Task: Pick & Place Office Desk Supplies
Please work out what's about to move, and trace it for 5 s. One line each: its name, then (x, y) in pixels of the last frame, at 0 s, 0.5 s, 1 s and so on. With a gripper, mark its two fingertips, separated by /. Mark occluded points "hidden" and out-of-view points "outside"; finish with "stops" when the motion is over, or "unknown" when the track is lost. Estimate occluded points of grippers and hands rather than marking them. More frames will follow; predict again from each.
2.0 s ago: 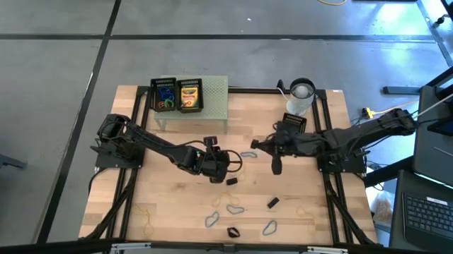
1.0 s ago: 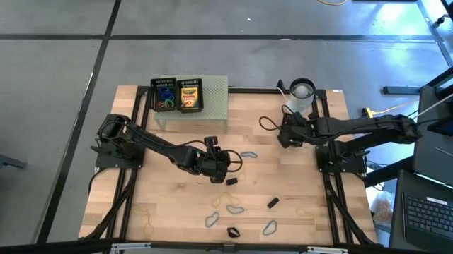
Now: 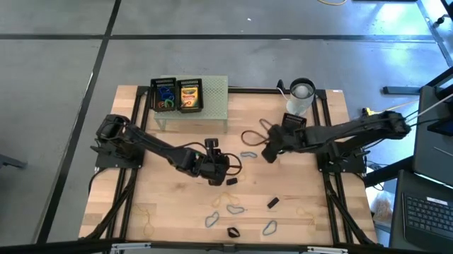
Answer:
gray hair tie: (248, 155) (248, 155) (248, 155) (247, 155) (245, 154) (246, 141) (242, 137) (246, 145) hidden hidden hidden
robot's right gripper: (265, 143)/(271, 137) (256, 159)/(259, 152) (252, 158)/(255, 150) (251, 158)/(252, 154) (252, 155)/(252, 155) (250, 140)/(250, 140) (244, 133)/(244, 133) (248, 144)/(248, 144) (281, 139)/(282, 138) (294, 133)/(295, 133) (292, 134)/(298, 130)

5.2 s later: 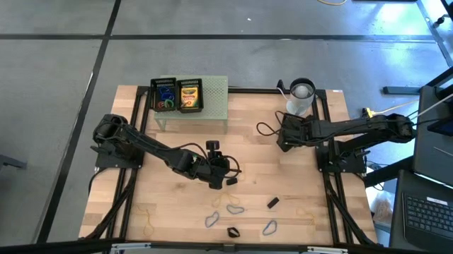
black hair tie: (231, 181) (231, 181) (231, 181) hidden (231, 181) hidden hidden (245, 153) (250, 155) (252, 151) (253, 149)
robot's left gripper: (227, 157)/(228, 164) (227, 157)/(228, 164) (228, 168)/(229, 175) (233, 177)/(232, 187) (229, 176)/(230, 184) (229, 183)/(229, 183) (237, 158)/(237, 159) (244, 154)/(244, 154) (253, 157)/(253, 157) (253, 149)/(253, 150) (252, 148)/(252, 149)
robot's right gripper: (287, 133)/(295, 127) (284, 135)/(292, 127) (280, 137)/(288, 129) (272, 136)/(279, 128) (272, 136)/(279, 128) (270, 135)/(277, 127) (262, 139)/(268, 130) (248, 157)/(247, 144) (247, 161)/(245, 147) stops

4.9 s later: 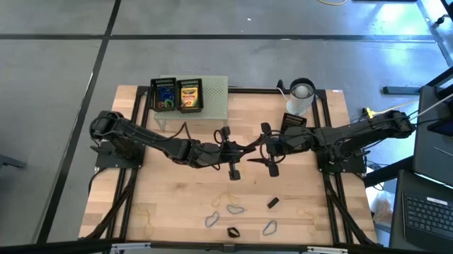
robot's left gripper: (252, 149)/(252, 149) (253, 147)/(253, 147) (252, 147)/(252, 147) (252, 147)/(252, 149) (250, 144)/(252, 152) (248, 143)/(251, 153) (246, 145)/(248, 154) (244, 145)/(246, 154) (240, 146)/(242, 155) (237, 149)/(239, 158) (234, 162)/(234, 170)
robot's right gripper: (247, 160)/(245, 148) (246, 156)/(246, 151) (246, 154)/(246, 153) (246, 154)/(246, 154) (247, 155)/(247, 155) (256, 147)/(256, 147) (283, 136)/(283, 136) (291, 134)/(292, 134) (288, 136)/(294, 131) (286, 136)/(294, 130) (282, 134)/(289, 128)

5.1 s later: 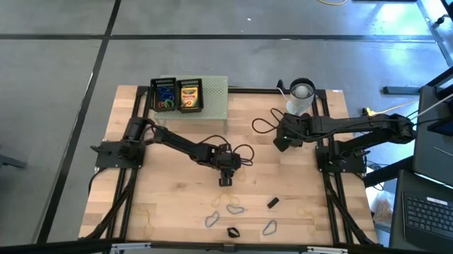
robot's left gripper: (233, 165)/(233, 172) (232, 165)/(233, 172) (231, 168)/(231, 168) (231, 170)/(231, 170) (230, 174)/(230, 174) (233, 171)/(233, 171) (236, 164)/(236, 164) (236, 163)/(236, 163) (233, 165)/(233, 165) stops
robot's right gripper: (282, 134)/(289, 128) (282, 134)/(289, 128) (282, 134)/(289, 128) (282, 134)/(289, 128) (282, 134)/(288, 128) (275, 138)/(281, 131) (256, 155)/(257, 145) (246, 163)/(247, 152) (242, 169)/(241, 159) (242, 179)/(240, 169) (241, 179)/(241, 170)

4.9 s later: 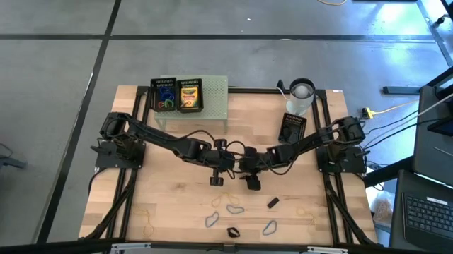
robot's right gripper: (241, 180)/(241, 169) (242, 179)/(241, 172) (243, 184)/(241, 173) (243, 187)/(242, 177) (243, 186)/(242, 176) (242, 181)/(242, 178) (242, 180)/(242, 180) (241, 172)/(241, 172) (242, 158)/(242, 158) (259, 133)/(259, 133) (283, 119)/(283, 119)

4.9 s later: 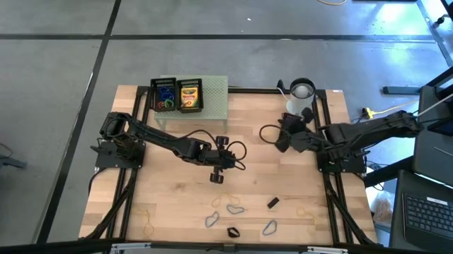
robot's left gripper: (231, 160)/(231, 160) (233, 160)/(233, 161) (233, 160)/(233, 161) (233, 160)/(233, 161) (234, 162)/(234, 165) (220, 178)/(219, 185) (175, 198)/(174, 205) (156, 206)/(154, 214) (147, 211)/(143, 218) (150, 214)/(147, 218) (151, 216)/(151, 216)
robot's right gripper: (279, 121)/(279, 121) (295, 121)/(295, 121) (297, 129)/(298, 128) (294, 132)/(301, 126) (294, 132)/(302, 125) (293, 137)/(300, 131) (291, 139)/(298, 133) stops

